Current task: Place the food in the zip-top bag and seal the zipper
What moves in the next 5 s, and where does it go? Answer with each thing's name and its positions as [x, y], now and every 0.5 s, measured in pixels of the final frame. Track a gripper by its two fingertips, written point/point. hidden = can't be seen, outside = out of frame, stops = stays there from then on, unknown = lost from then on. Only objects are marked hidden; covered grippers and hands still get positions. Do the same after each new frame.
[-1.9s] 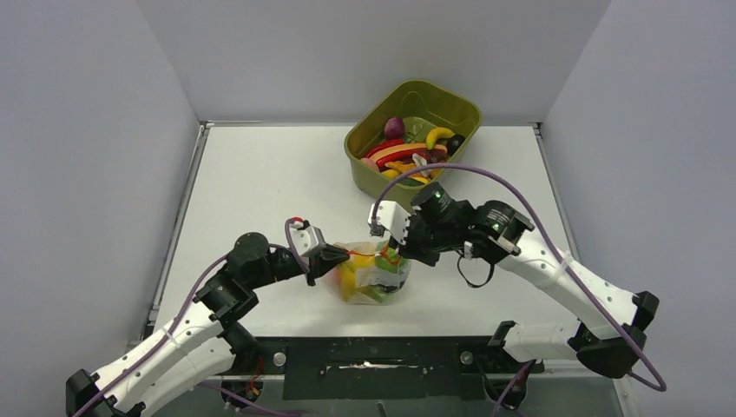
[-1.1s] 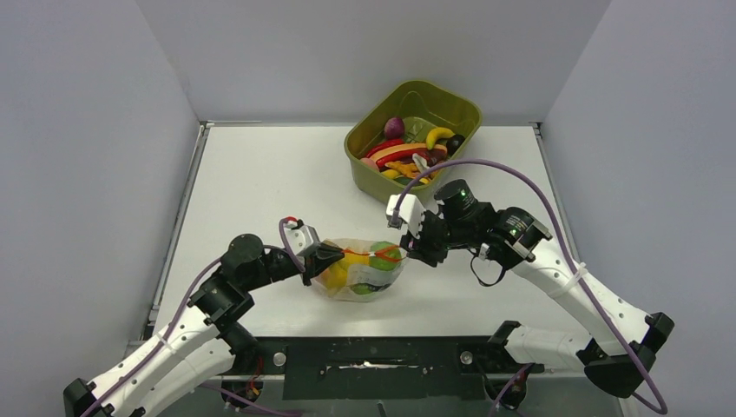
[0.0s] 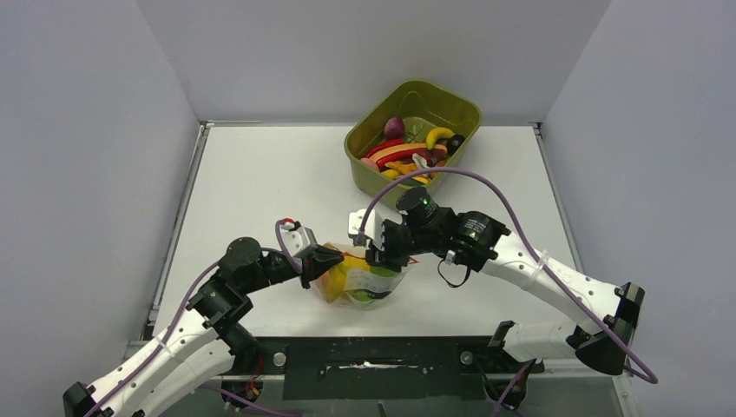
clear zip-top bag of toy food: [360, 275] [359, 276] [365, 280] [373, 283] [383, 280] [376, 277] [377, 277] [375, 275] [375, 270] [381, 265] [376, 251]
robot's left gripper: [344, 256]/[344, 256] [337, 256]/[337, 256] [338, 258]/[338, 258] [338, 260]/[338, 261] [348, 244]/[352, 261] [360, 258]/[360, 258] [360, 257]/[360, 257] [355, 257]/[355, 257] [353, 258]/[353, 258] [353, 253]/[353, 253] [348, 243]/[348, 243]
robot's right gripper: [367, 260]/[367, 250] [374, 252]/[374, 251] [382, 258]/[382, 256] [390, 260]/[390, 258] [390, 257]/[390, 256] [381, 253]/[381, 252] [373, 255]/[373, 254] [372, 262]/[373, 240] [412, 273]/[415, 248] [396, 237]/[396, 237] [403, 224]/[403, 224]

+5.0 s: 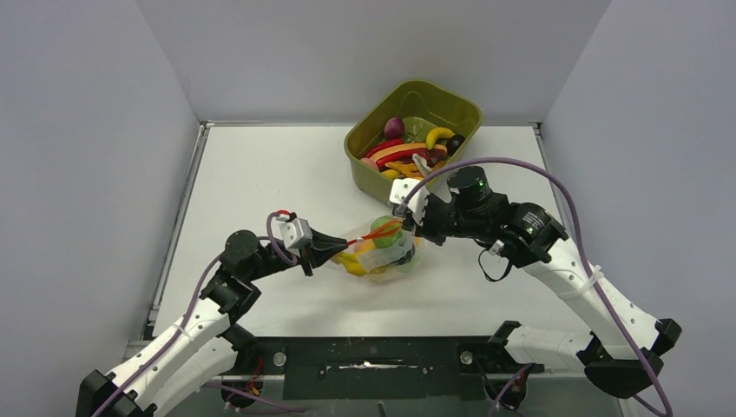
clear zip-top bag of toy food: [376, 250] [374, 265] [357, 271] [363, 262] [359, 265] [358, 267] [358, 268] [361, 271] [370, 275] stops
robot's left gripper: [348, 243]/[348, 243] [347, 245]/[347, 245] [348, 249]/[348, 249] [345, 245]/[345, 245] [346, 246]/[346, 246] [346, 246]/[346, 246] [346, 247]/[346, 247] [343, 247]/[343, 247] [344, 250]/[344, 250] [355, 242]/[357, 259] [366, 254]/[366, 254]
robot's right gripper: [402, 224]/[402, 224] [397, 233]/[397, 233] [380, 246]/[380, 246] [398, 228]/[398, 228] [392, 236]/[399, 219] [362, 255]/[363, 233] [357, 247]/[357, 246] [369, 245]/[369, 243] [384, 247]/[383, 245] [382, 249]/[382, 247] [376, 249]/[376, 242]

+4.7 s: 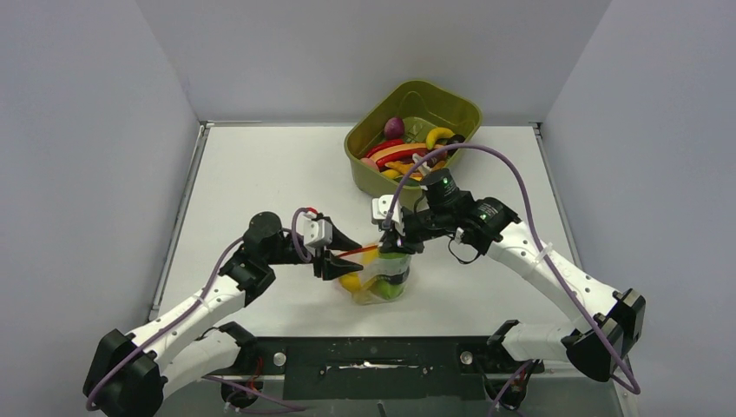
clear zip-top bag of toy food: [375, 274] [373, 275] [371, 275] [359, 267] [352, 265] [348, 264] [345, 250] [326, 233] [306, 222] [298, 219] [298, 219]
robot's left gripper: [364, 251]/[365, 264] [366, 253]/[366, 253] [364, 253]/[364, 253] [345, 245]/[345, 245] [342, 246]/[342, 246] [340, 242]/[340, 242] [343, 220]/[343, 220] [306, 202]/[307, 202] [270, 197]/[291, 193] [265, 189]/[287, 185] [272, 184]/[293, 185]
robot's right gripper: [379, 248]/[378, 246] [370, 247]/[370, 244] [372, 248]/[372, 247] [391, 241]/[391, 239] [393, 240]/[394, 238] [402, 248]/[410, 211] [408, 230]/[427, 196] [407, 220]/[432, 195] [405, 213]/[435, 196] [416, 200]/[449, 198] [428, 192]/[462, 196]

